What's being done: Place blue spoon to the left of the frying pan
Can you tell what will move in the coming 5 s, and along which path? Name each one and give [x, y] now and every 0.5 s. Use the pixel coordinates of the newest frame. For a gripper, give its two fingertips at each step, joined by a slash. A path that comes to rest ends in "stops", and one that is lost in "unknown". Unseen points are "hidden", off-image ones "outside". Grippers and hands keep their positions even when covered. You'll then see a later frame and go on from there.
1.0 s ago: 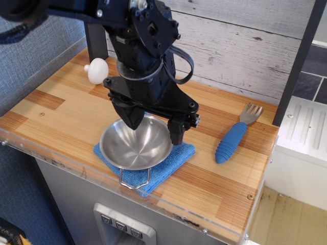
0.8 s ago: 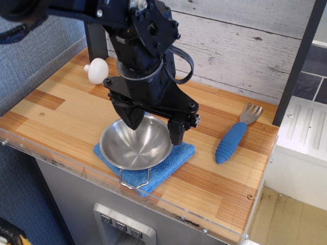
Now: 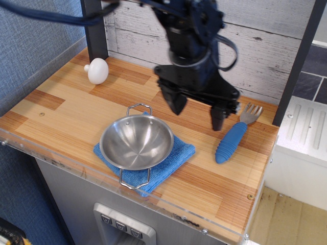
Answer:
blue-handled fork: [237, 133] [237, 133] [237, 133] [236, 134] [236, 135] [229, 116] [183, 96] [122, 95] [68, 93] [36, 87] [18, 90]
black robot gripper: [177, 114]/[217, 130] [199, 127]/[236, 142] [216, 138]/[251, 153] [222, 140]/[244, 150] [222, 142]/[242, 152] [215, 125]/[237, 133] [170, 105]/[194, 113] [110, 105]/[135, 109] [56, 109]/[84, 108] [28, 109]/[56, 102] [12, 111]/[37, 102]

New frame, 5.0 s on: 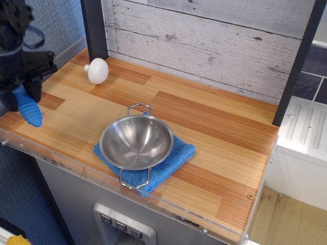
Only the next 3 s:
blue-handled fork: [18, 90] [44, 107] [71, 118] [75, 120] [78, 121] stops
black robot gripper: [12, 111]/[37, 102] [43, 123]/[60, 111] [72, 132]/[87, 120] [79, 135]/[99, 117] [79, 143]/[104, 120] [48, 116]/[79, 91] [16, 89]/[53, 61]

